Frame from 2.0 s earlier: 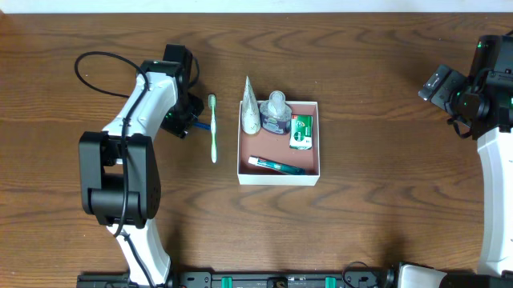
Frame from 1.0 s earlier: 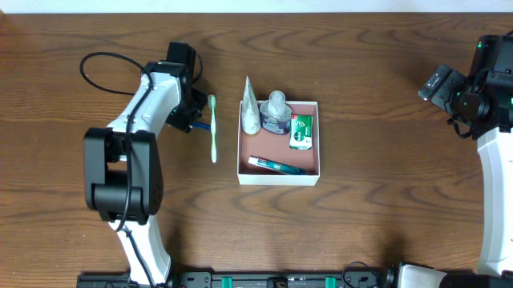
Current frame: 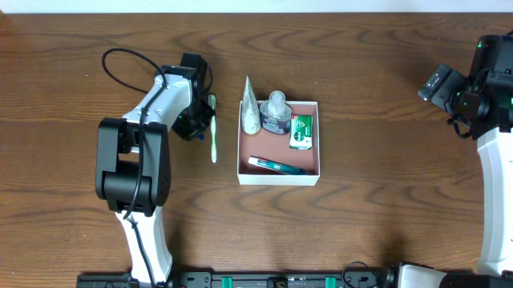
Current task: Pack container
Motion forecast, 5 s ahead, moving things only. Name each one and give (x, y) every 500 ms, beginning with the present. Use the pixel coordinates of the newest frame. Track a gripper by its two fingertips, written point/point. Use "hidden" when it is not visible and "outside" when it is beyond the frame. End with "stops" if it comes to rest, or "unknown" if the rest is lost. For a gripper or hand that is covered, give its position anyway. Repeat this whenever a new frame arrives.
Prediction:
blue razor: (192, 124) (186, 91) (205, 77) (300, 134) (293, 149) (290, 160) stops
left gripper: (192, 122)/(196, 130) (182, 94)/(186, 100) (197, 82)/(201, 88) (290, 131)/(291, 137) (287, 145)/(288, 152) (286, 147)/(286, 160) (261, 119)/(266, 141) (169, 87)/(196, 94) (177, 100)/(201, 101) (197, 116)/(217, 116) (204, 122)/(222, 122)

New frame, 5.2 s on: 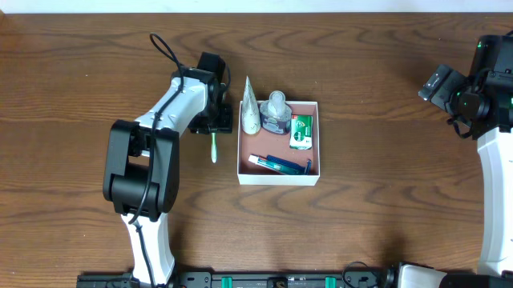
green and white toothbrush: (213, 128) (211, 133) (206, 132) (217, 125) (270, 145) (275, 156) (277, 155) (278, 160) (278, 165) stops
left gripper: (205, 123)/(222, 123) (206, 126)/(216, 126) (203, 123)/(209, 123) (216, 117)/(221, 119) (270, 140)/(273, 146) (282, 152)/(284, 158) (284, 151)/(285, 157) (287, 149)/(289, 166) (281, 156)/(285, 184) (238, 188)/(249, 222) (203, 187)/(230, 223)

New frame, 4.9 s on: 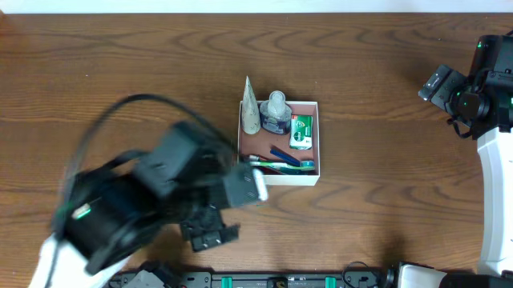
left gripper: (210, 196)/(234, 232) (173, 152)/(213, 188) (167, 151)/(212, 177) (172, 152)/(215, 174) (175, 153)/(218, 175) (158, 152)/(201, 165) (144, 159)/(188, 160) (140, 161)/(184, 159) stops
right gripper: (422, 95)/(442, 67) (422, 95)/(442, 67) (422, 95)/(442, 67) (422, 95)/(442, 67) (422, 95)/(442, 67) (422, 95)/(442, 67) (422, 95)/(442, 67) (422, 95)/(442, 67) (423, 98)/(445, 69) (425, 101)/(448, 70) (426, 126)/(446, 89)

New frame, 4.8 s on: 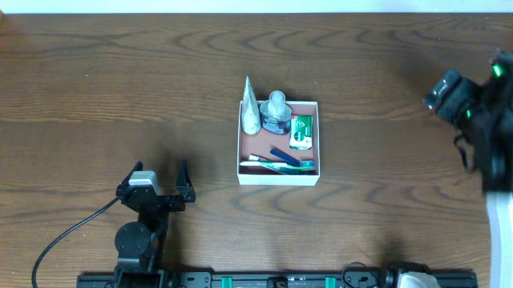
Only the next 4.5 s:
right gripper: (426, 103)/(450, 71) (407, 130)/(448, 111) (378, 146)/(430, 136) (363, 159)/(412, 149) (360, 165)/(406, 156) (367, 161)/(414, 157) (373, 159)/(418, 158) stops

